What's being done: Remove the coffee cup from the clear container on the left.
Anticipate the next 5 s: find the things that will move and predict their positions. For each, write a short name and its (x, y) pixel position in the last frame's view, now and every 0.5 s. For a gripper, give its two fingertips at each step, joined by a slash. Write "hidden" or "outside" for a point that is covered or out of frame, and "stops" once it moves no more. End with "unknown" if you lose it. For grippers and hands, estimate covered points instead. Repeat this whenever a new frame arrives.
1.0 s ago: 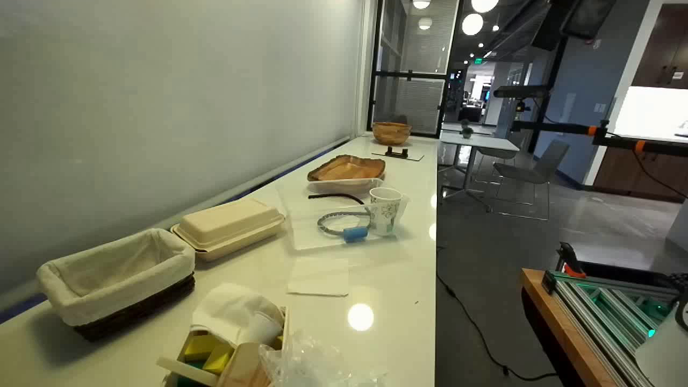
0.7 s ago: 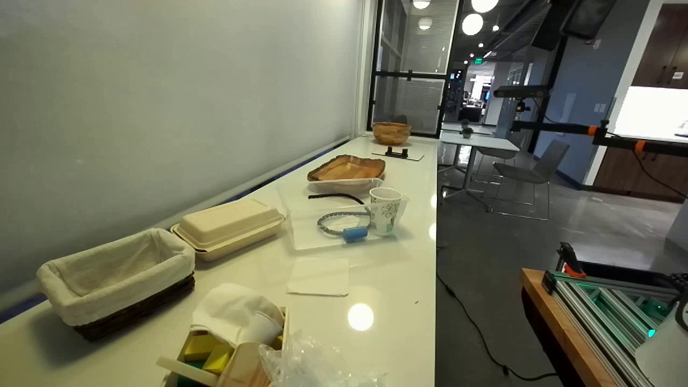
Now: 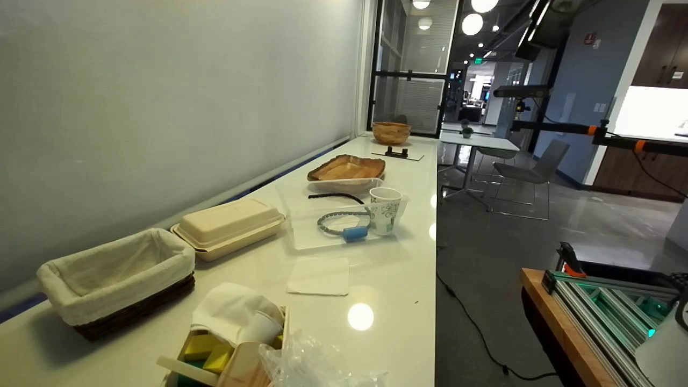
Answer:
patterned paper coffee cup: (384, 211) (384, 211) (384, 211) (384, 211) (384, 211) (384, 211) (384, 211) (384, 211) (383, 211) (364, 188) (343, 163)
gripper: (518, 63)/(532, 54) (455, 102)/(446, 98) (437, 114)/(425, 113) (435, 114)/(421, 112) (412, 142)/(396, 143) (399, 166)/(382, 168) (385, 179)/(370, 182) (380, 196)/(370, 200) (374, 202)/(370, 204) (375, 189)/(374, 189) (342, 151)/(342, 151)

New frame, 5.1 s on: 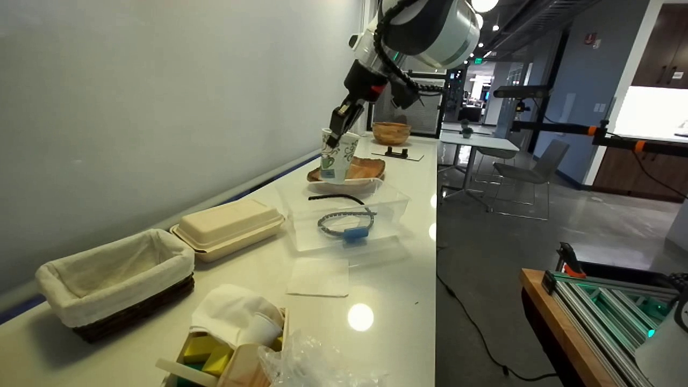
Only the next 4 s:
patterned paper coffee cup: (338, 156) (305, 162) (298, 162) (224, 164) (146, 250) (109, 316) (85, 369) (98, 359) (98, 359)
gripper: (331, 146)/(331, 146) (301, 153)/(301, 154) (301, 152)/(300, 152) (219, 150)/(219, 151) (142, 234)/(142, 236) (107, 322)/(108, 324) (77, 331)/(89, 344) (49, 195)/(67, 236) (194, 115)/(207, 131)

